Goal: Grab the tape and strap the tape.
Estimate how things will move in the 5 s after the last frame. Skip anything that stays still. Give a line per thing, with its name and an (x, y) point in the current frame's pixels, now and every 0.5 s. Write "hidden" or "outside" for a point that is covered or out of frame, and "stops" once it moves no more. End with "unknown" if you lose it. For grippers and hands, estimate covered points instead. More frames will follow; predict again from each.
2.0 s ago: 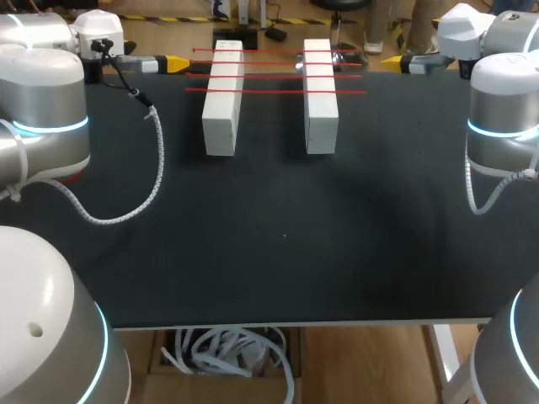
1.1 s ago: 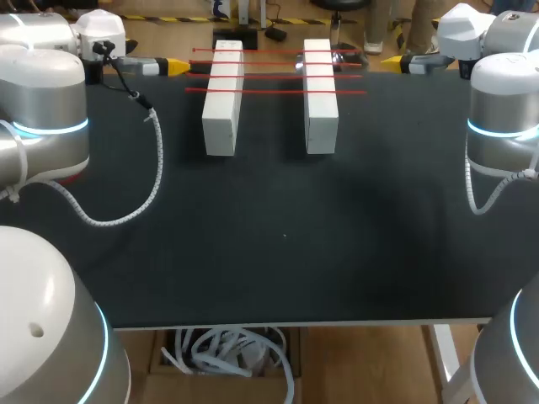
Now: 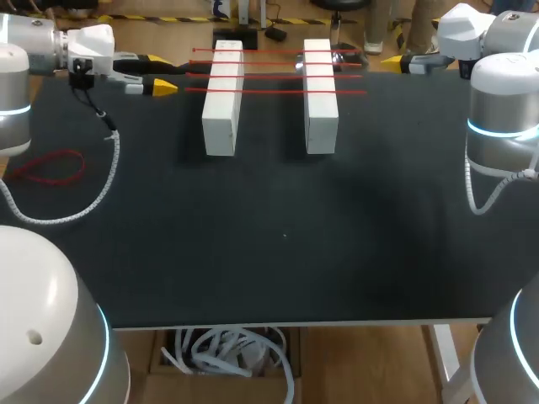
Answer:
robot's left gripper: (167, 76) (175, 77) (179, 80) (181, 81) (180, 85) (184, 89) (184, 90) (187, 90) (188, 89) (188, 90) (186, 78)

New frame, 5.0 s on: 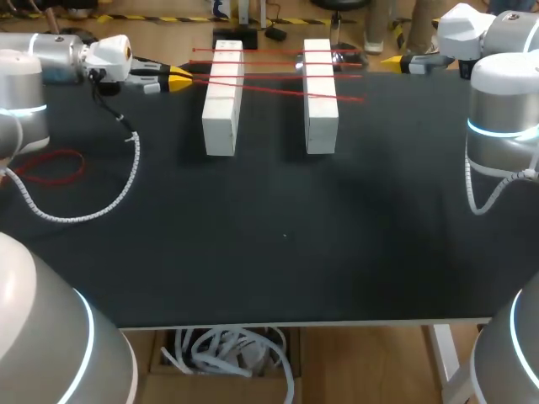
red zip tie: (275, 91) (279, 68) (289, 47) (293, 42) (297, 37) (308, 22) (316, 16) (338, 14) (334, 16) (337, 17) (339, 16)
robot's left gripper: (186, 78) (192, 51) (202, 32) (202, 29) (209, 26) (230, 17) (245, 15) (253, 13) stops

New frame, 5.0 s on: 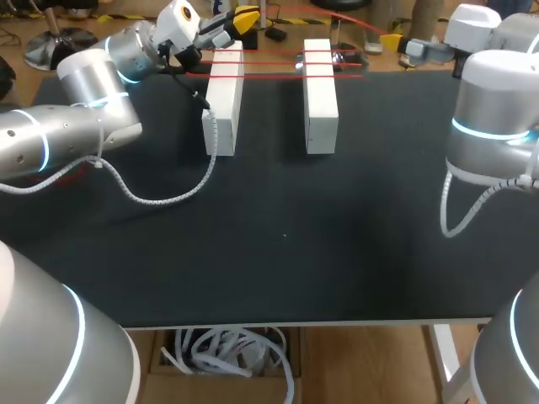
robot's right gripper: (414, 44) (419, 47) (416, 53) (425, 43) (415, 32) (415, 34) (412, 33) (410, 40) (404, 37) (413, 34) (417, 36)

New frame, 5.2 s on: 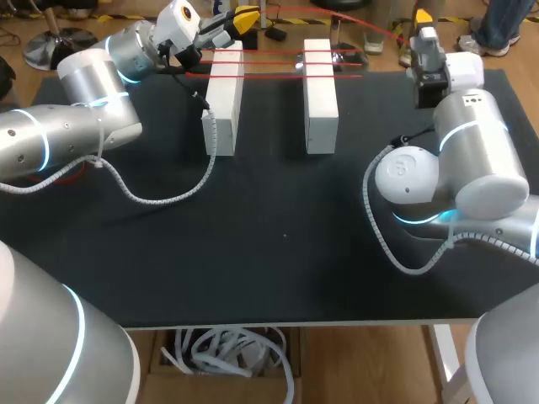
red zip tie: (346, 18) (346, 18) (347, 18) (350, 20) (351, 24) (351, 27) (350, 31) (349, 36) (350, 37) (351, 44) (354, 54)
robot's left gripper: (253, 13) (253, 13) (253, 13) (253, 13) (253, 13) (253, 13) (252, 15) (253, 12) (255, 9) (256, 6) (281, 13)

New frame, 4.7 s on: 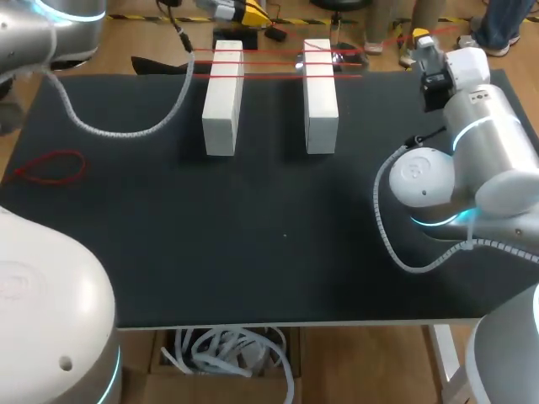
red zip tie: (351, 48) (356, 58) (359, 63) (361, 65) (363, 65) (369, 61) (376, 58) (382, 52) (387, 41) (392, 30) (390, 37)
robot's left gripper: (262, 16) (289, 8) (298, 9) (301, 8) stops
robot's right gripper: (419, 38) (419, 38) (419, 38) (419, 38) (419, 38) (430, 40) (441, 31) (453, 28) (462, 26) (464, 27) (458, 25)

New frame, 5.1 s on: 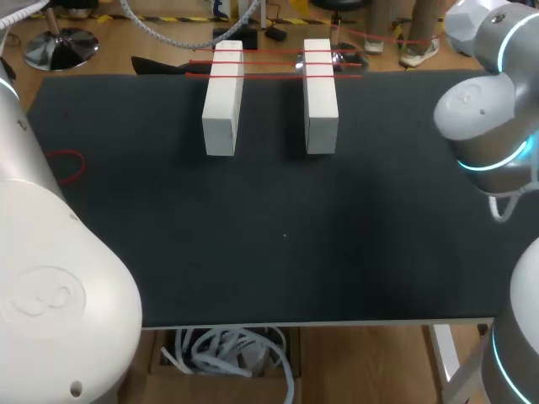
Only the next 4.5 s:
red zip tie: (389, 40) (379, 47) (362, 48) (353, 44) (347, 44) (344, 47) (344, 46) (340, 45) (333, 43) (323, 40)
robot's right gripper: (451, 21) (430, 20) (425, 14) (413, 11) (394, 4) (389, 5) (388, 6) outside outside (365, 1)

